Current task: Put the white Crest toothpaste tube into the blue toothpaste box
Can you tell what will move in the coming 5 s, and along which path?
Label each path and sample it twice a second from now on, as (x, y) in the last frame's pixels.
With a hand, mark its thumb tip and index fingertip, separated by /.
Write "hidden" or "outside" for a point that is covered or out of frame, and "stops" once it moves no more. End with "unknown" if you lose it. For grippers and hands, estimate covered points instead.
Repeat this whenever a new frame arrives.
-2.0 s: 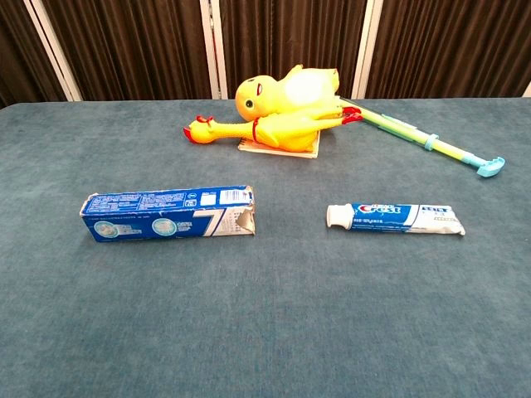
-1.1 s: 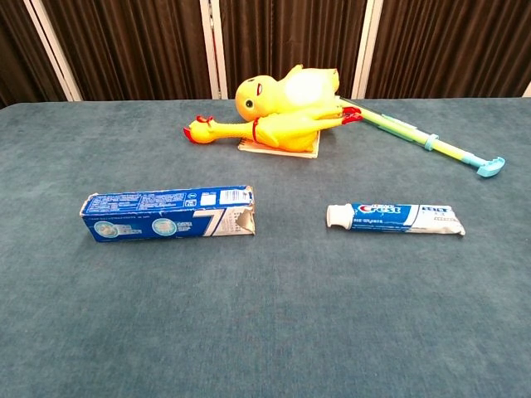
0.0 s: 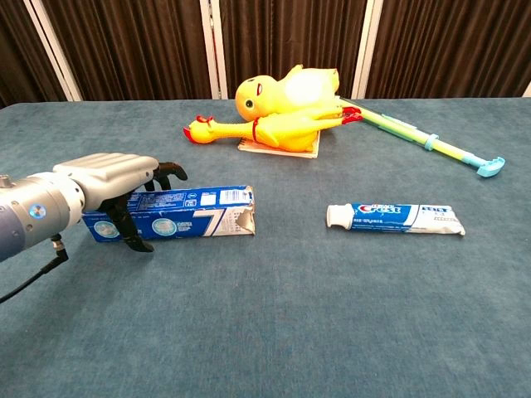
blue toothpaste box: (168, 214) (166, 218) (159, 209) (155, 162) (124, 84) (113, 72) (112, 75) (115, 81) (128, 92) (162, 104) (195, 116)
white Crest toothpaste tube: (395, 218) (395, 218) (395, 218) (395, 218) (395, 218) (395, 218) (395, 218) (388, 217) (387, 206) (405, 133) (377, 44)
left robot hand: (151, 250)/(185, 177) (150, 244)/(179, 187) (146, 231)/(165, 181) (138, 188)/(159, 133) (103, 115)/(115, 39) (92, 106)/(101, 27) (92, 110)/(101, 32) (95, 115)/(104, 38) (108, 128)/(117, 53) (141, 142)/(150, 72) (172, 154)/(181, 88)
right robot hand: outside outside outside outside (529, 203)/(488, 142) (485, 225)/(446, 169) (452, 237)/(421, 194) (436, 235)/(417, 203) (436, 207)/(418, 178) (459, 124)/(441, 91) outside

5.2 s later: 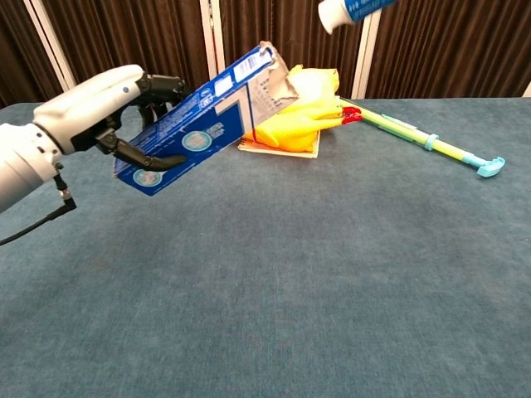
blue toothpaste box: (207, 121) (222, 103) (206, 91) (212, 95) (229, 102) (244, 93) (252, 85) (260, 85) (268, 86) (310, 70) (344, 67)
white Crest toothpaste tube: (355, 9) (337, 4) (346, 7) (344, 9) (334, 6) (355, 11) (338, 10) (342, 10) (353, 11) (401, 6) (427, 3)
left robot hand: (183, 158)/(192, 94) (198, 143)/(207, 75) (184, 131)/(191, 62) (190, 135)/(197, 66) (206, 141)/(214, 74) (221, 134)/(227, 66) (232, 133)/(232, 59) (240, 135)/(237, 59) (246, 138)/(244, 61) (282, 122)/(283, 40) (314, 118)/(317, 35)

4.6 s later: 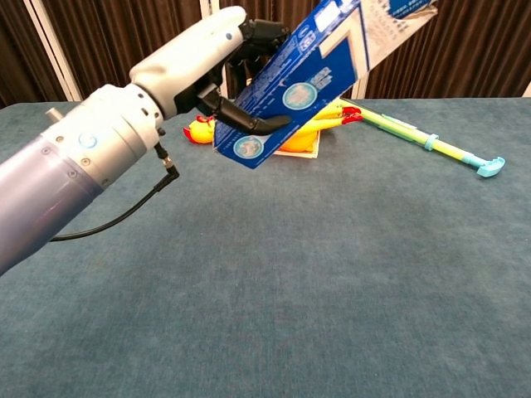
blue toothpaste box: (319, 69) (350, 66) (379, 57) (394, 52) (394, 41) (382, 24) (377, 17) (370, 17) (333, 15) (300, 13) (277, 8)
white Crest toothpaste tube: (409, 6) (431, 3) hidden hidden hidden hidden hidden hidden hidden hidden hidden
left robot hand: (289, 119)/(290, 36) (320, 118)/(324, 35) (357, 107)/(357, 21) (374, 103)/(373, 14) (381, 89)/(370, 4) (376, 48)/(356, 0) (377, 32)/(353, 0) (375, 21)/(350, 0) (356, 9)/(333, 0) (337, 0)/(316, 0) outside

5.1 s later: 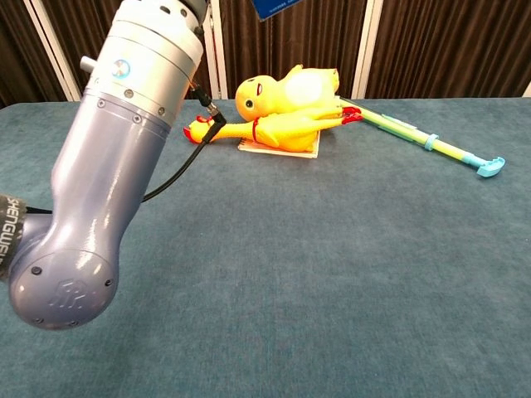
blue toothpaste box: (272, 7) hidden hidden hidden hidden (190, 54) (185, 145) (182, 205) (178, 234) (178, 240) (178, 240)
left robot hand: outside outside outside outside outside (181, 56)/(178, 34) (162, 160)/(171, 118) (161, 218)/(172, 180) (152, 250)/(172, 172) (129, 229)/(153, 114) outside

